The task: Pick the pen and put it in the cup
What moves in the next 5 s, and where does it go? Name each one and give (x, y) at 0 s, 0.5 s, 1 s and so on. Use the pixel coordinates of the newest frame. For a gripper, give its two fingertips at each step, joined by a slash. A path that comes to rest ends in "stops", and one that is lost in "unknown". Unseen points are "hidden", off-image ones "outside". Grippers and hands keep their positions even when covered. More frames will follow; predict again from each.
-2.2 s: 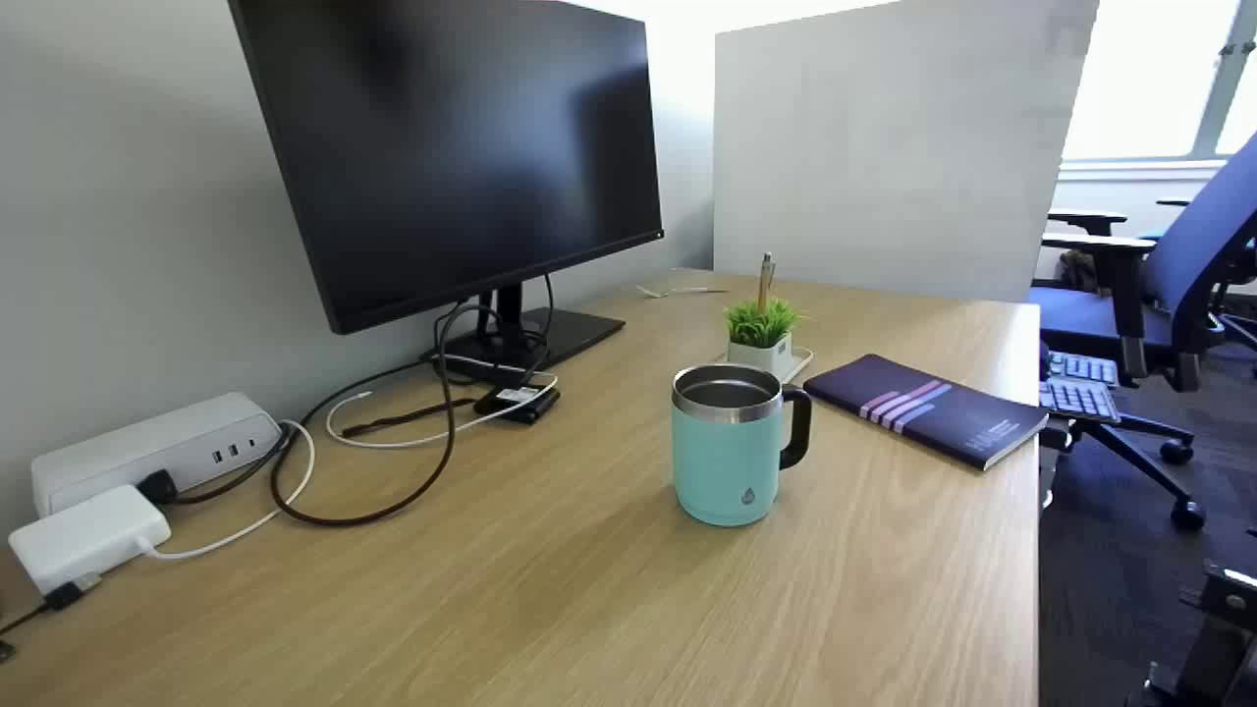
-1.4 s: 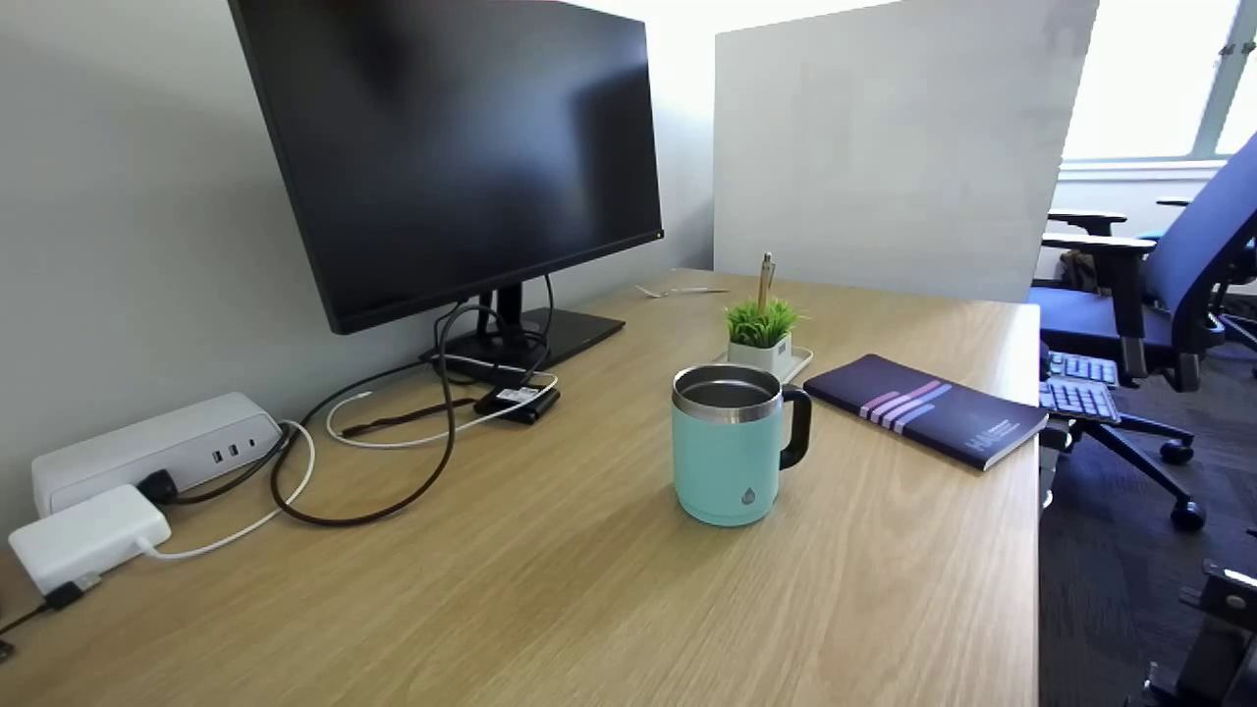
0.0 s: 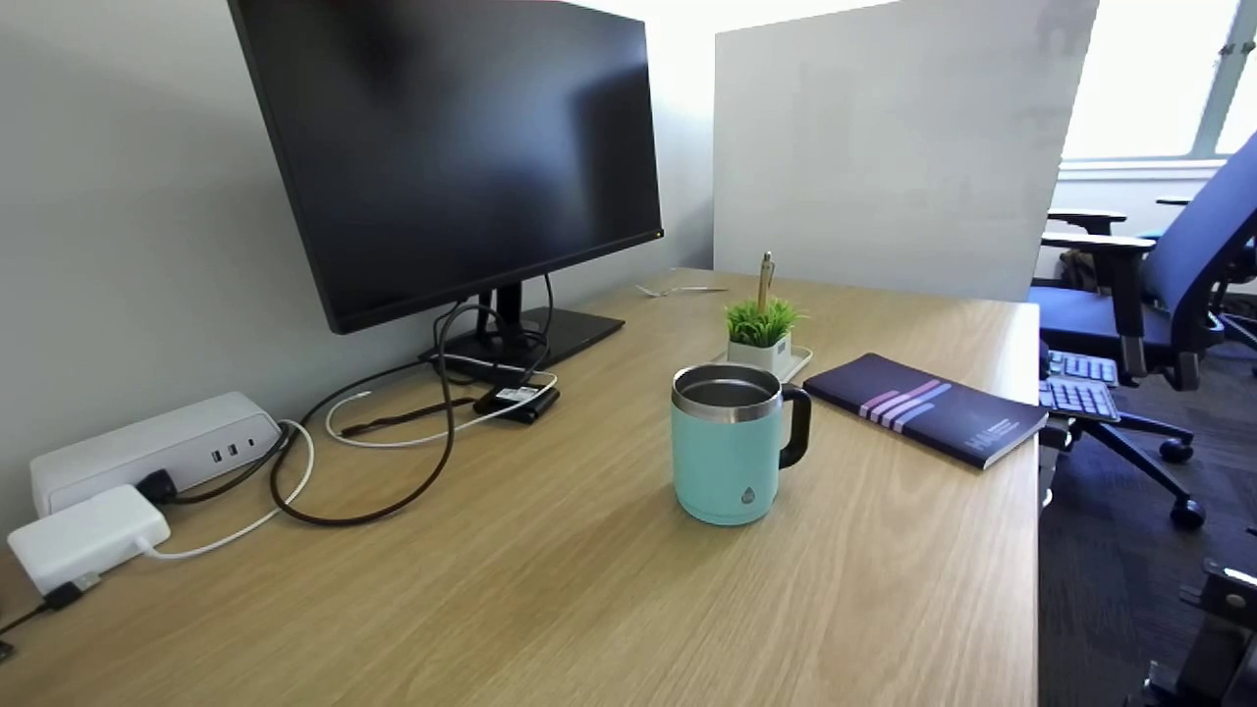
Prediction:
gripper: outside (947, 16)/outside (860, 125)/(790, 111) (849, 172)/(777, 164) (843, 189)/(768, 185) (835, 204)/(758, 201) (835, 247)/(757, 241) (823, 269)/(747, 262) (824, 276)/(751, 268) (811, 308)/(747, 301) (785, 307)/(757, 304)

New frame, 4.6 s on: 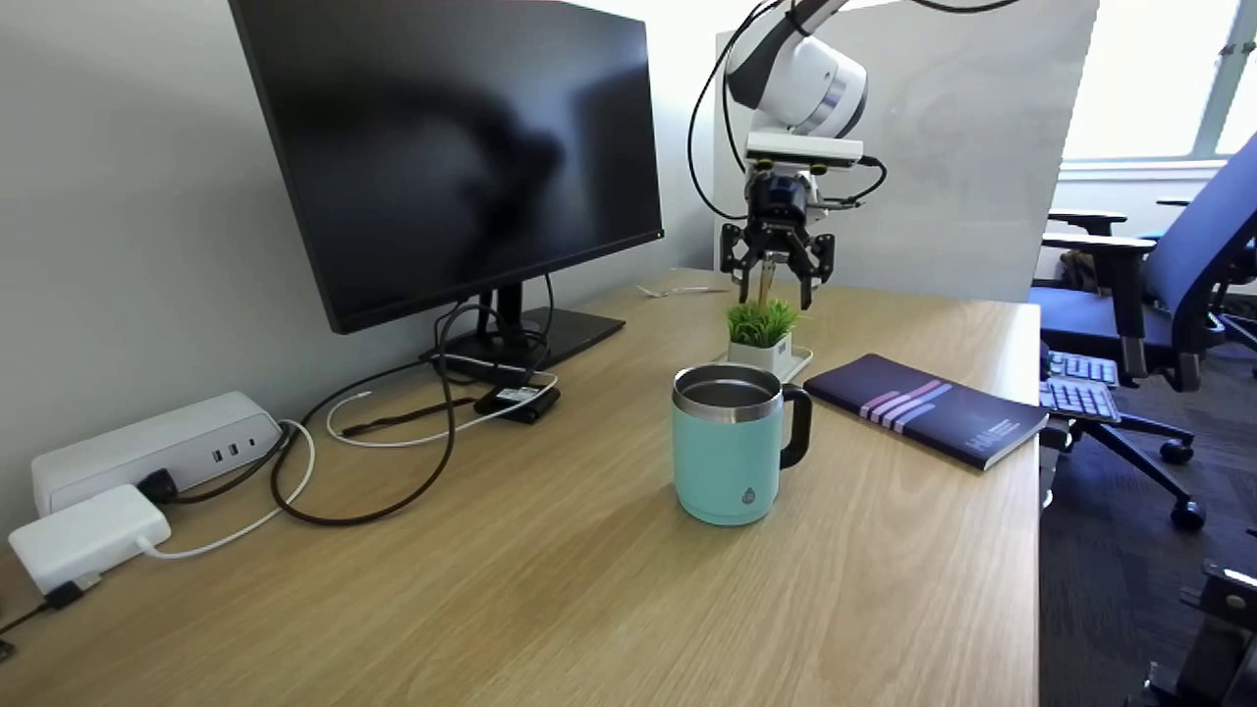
wooden pen: (762, 302) (765, 296) (752, 222) (756, 119) (760, 16) (828, 19) (862, 58) (832, 142) (800, 161) (788, 147) (777, 183)
gripper: (805, 310)/(747, 303) (781, 305)/(760, 302) (762, 235)/(751, 233) (747, 88)/(736, 85) outside outside (909, 38)/(896, 34) (867, 147)/(854, 146) (822, 184)/(807, 184) (833, 132)/(816, 131) (816, 182)/(799, 181)

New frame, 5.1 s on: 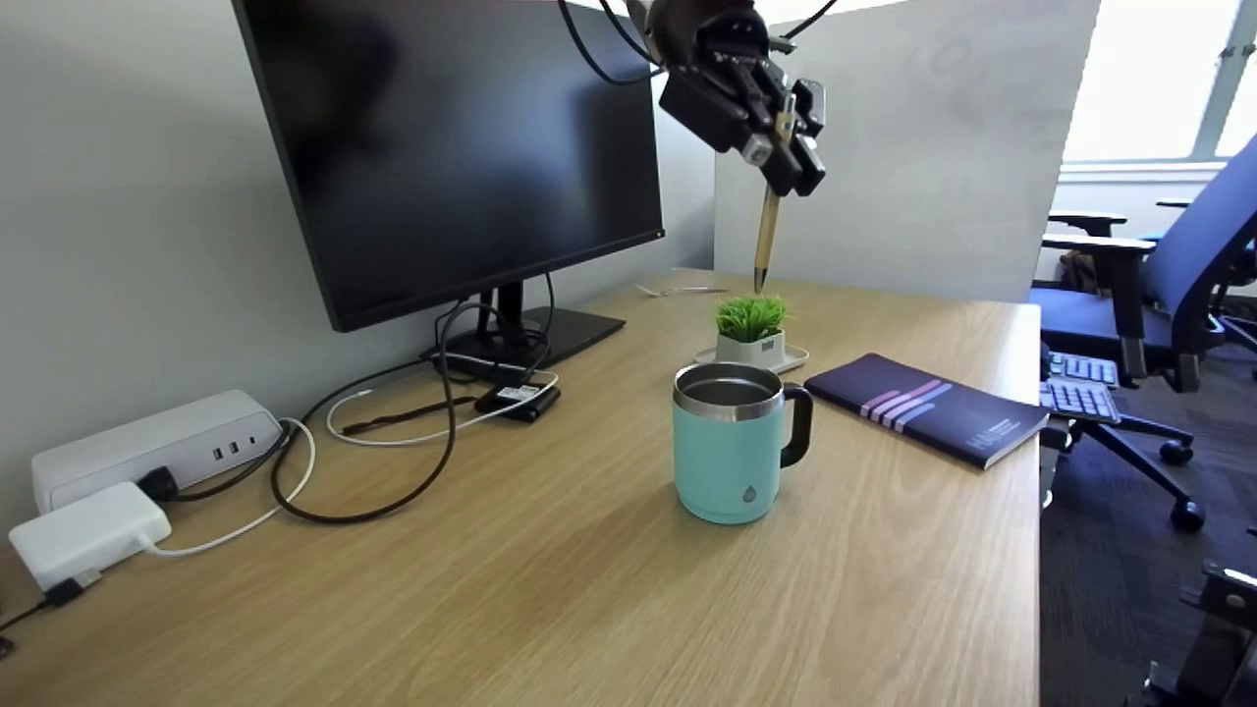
wooden pen: (774, 196) (759, 247) (760, 286) (765, 320) (769, 351) (766, 368) (768, 401) (722, 419) (721, 429) stops
gripper: (810, 191)/(793, 191) (791, 231)/(776, 231) (800, 288)/(785, 290) (801, 307)/(786, 309) (806, 341)/(792, 343) (803, 354)/(790, 356) (807, 386)/(796, 389) (812, 372)/(771, 382) (790, 297)/(726, 307) (794, 146)/(728, 140) outside

